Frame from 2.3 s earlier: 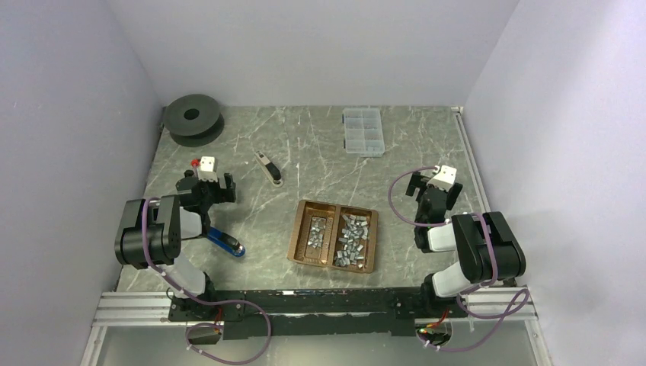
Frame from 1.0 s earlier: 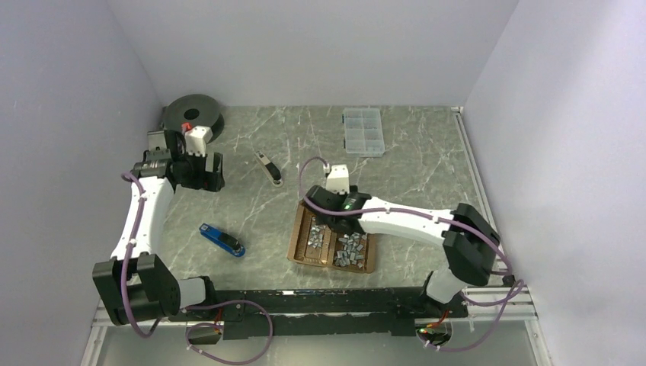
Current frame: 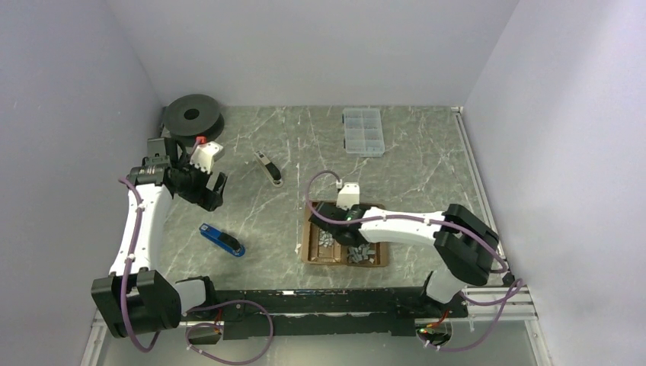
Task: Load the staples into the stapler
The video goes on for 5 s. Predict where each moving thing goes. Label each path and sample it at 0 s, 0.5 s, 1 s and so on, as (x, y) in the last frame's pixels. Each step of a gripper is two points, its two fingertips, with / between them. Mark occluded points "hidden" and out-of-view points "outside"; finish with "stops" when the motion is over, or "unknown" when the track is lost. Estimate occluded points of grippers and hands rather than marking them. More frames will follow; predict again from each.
brown two-compartment staple tray: (345, 235) (370, 229) (395, 223) (415, 218) stops
blue stapler: (222, 241) (222, 241) (222, 241) (223, 240) (228, 239) hidden hidden hidden hidden (290, 234) (288, 232)
robot's left gripper: (198, 188)/(222, 202) (199, 192)/(222, 208) (205, 203)/(223, 223) (224, 217)/(227, 243) (236, 239)/(227, 258) (243, 242)/(237, 249) (294, 231)/(288, 238) (297, 235)/(291, 242) (294, 235)/(288, 242) (283, 226)/(278, 234) (262, 215)/(259, 224)
robot's right gripper: (344, 229)/(348, 229) (393, 214)/(397, 215) (418, 212)/(422, 213) (405, 205)/(424, 212) (371, 200)/(396, 203) (345, 223)/(367, 219) (317, 244)/(335, 226) (303, 252)/(318, 235) (301, 241)/(301, 241) (304, 241)/(304, 241) (300, 245)/(300, 245)

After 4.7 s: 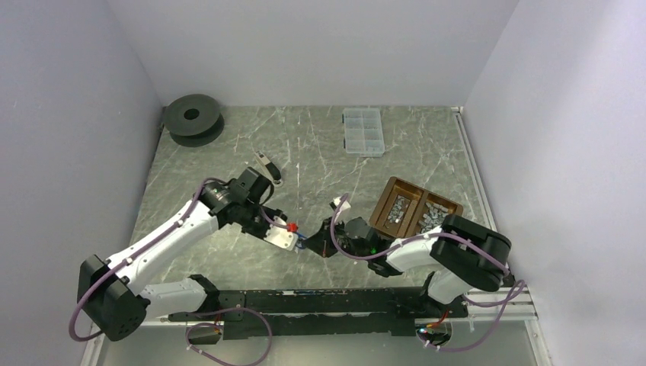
blue stapler: (290, 234) (287, 231) (299, 236) (312, 242) (316, 239) (320, 235) (324, 231) hidden (294, 220) (284, 216) (280, 223)
robot's left gripper: (273, 223)/(269, 231) (249, 206)/(247, 214) (230, 197)/(230, 197) (257, 194)/(256, 199) (231, 188)/(234, 193) (224, 199)/(226, 204) (225, 202)/(227, 206) (228, 195)/(236, 214) (262, 215)/(258, 245) (283, 214)/(273, 239) (281, 223)/(277, 232)
robot's right gripper: (304, 244)/(304, 244) (299, 248)/(300, 248) (301, 270)/(301, 270) (299, 266)/(311, 258) (296, 262)/(316, 256) (294, 256)/(316, 251) (312, 247)/(317, 246) (325, 251)/(326, 251) (307, 240)/(307, 240) (291, 234)/(291, 234) (286, 237)/(287, 237)

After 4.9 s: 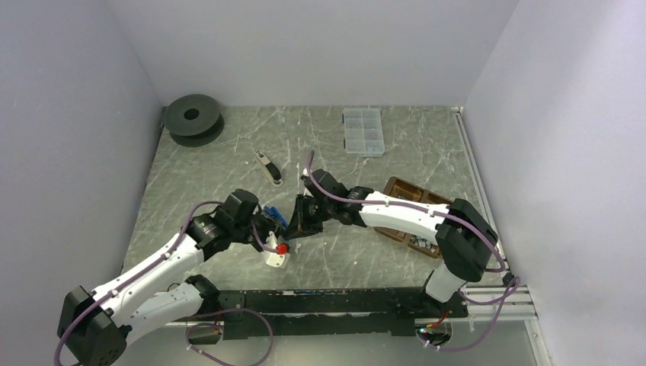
blue stapler: (280, 221) (282, 234) (282, 239) (279, 238) (273, 234) (270, 233) stops
robot's left gripper: (282, 222)/(277, 232) (273, 231)/(270, 239) (255, 221)/(252, 230) (243, 213)/(240, 221) (236, 211)/(233, 219) (241, 199)/(233, 222) (239, 196)/(233, 222) (224, 194)/(230, 217) (222, 180)/(230, 202) (222, 181)/(234, 203) (228, 187)/(239, 209)
robot's right gripper: (286, 237)/(287, 237) (291, 246)/(292, 246) (294, 250)/(295, 250) (299, 252)/(299, 253) (300, 254)/(300, 254) (300, 256)/(300, 256) (301, 257)/(301, 257) (301, 260)/(301, 261) stops

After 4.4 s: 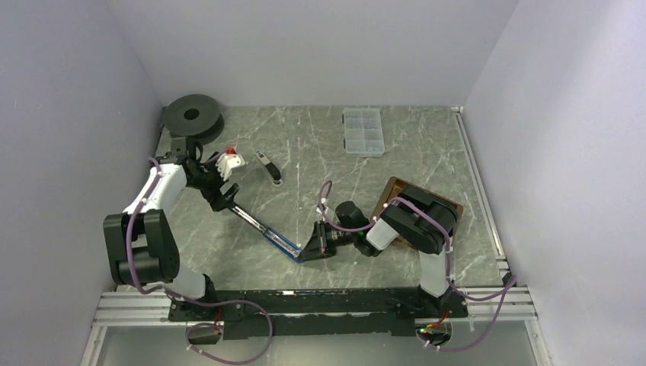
robot's left gripper: (223, 183)/(234, 205) (227, 185)/(239, 207) (233, 193)/(243, 216) (231, 176)/(247, 196) (195, 163)/(220, 172) (182, 162)/(211, 170) (180, 163)/(209, 171) (179, 164)/(208, 172) (180, 163)/(209, 171) (183, 164)/(211, 172) (209, 169)/(232, 186)
robot's right gripper: (300, 261)/(300, 261) (297, 260)/(301, 262) (290, 264)/(297, 265) (297, 258)/(311, 256) (265, 247)/(285, 238) (269, 242)/(275, 239) (263, 234)/(281, 228) (265, 168)/(287, 160) (270, 176)/(284, 168) (275, 175)/(282, 172) (305, 224)/(312, 220)

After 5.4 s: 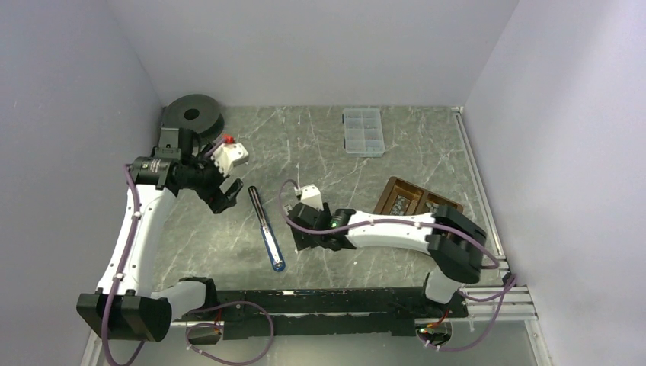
robot's left gripper: (219, 178)/(236, 202) (280, 201)/(270, 232) (307, 217)/(289, 238) (308, 231)/(297, 240) (310, 227)/(303, 232) (308, 231)/(301, 236) (310, 233)/(303, 239) (308, 231)/(301, 237) (310, 230)/(303, 236) (312, 229)/(305, 236) (287, 207)/(282, 214)
robot's right gripper: (300, 239)/(319, 232) (325, 242)/(342, 238) (342, 252)/(357, 251) (341, 255)/(355, 255) (326, 256)/(340, 254) (316, 250)/(326, 248) (313, 246)/(321, 245) (310, 249)/(314, 249) (310, 249)/(312, 249) (326, 260)/(326, 260) (331, 266)/(332, 267)

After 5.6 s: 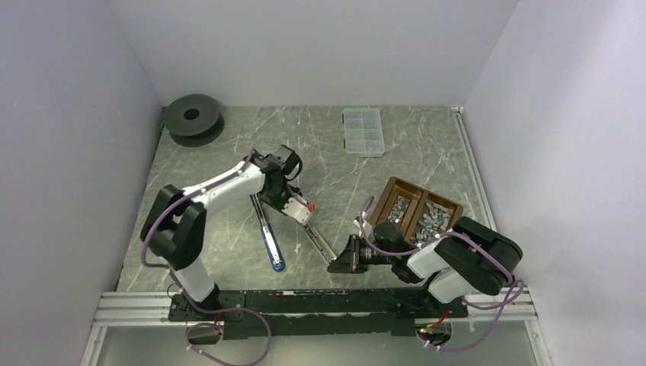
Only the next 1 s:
robot's left gripper: (279, 195)/(274, 202) (280, 190)/(275, 199) (281, 180)/(277, 190)

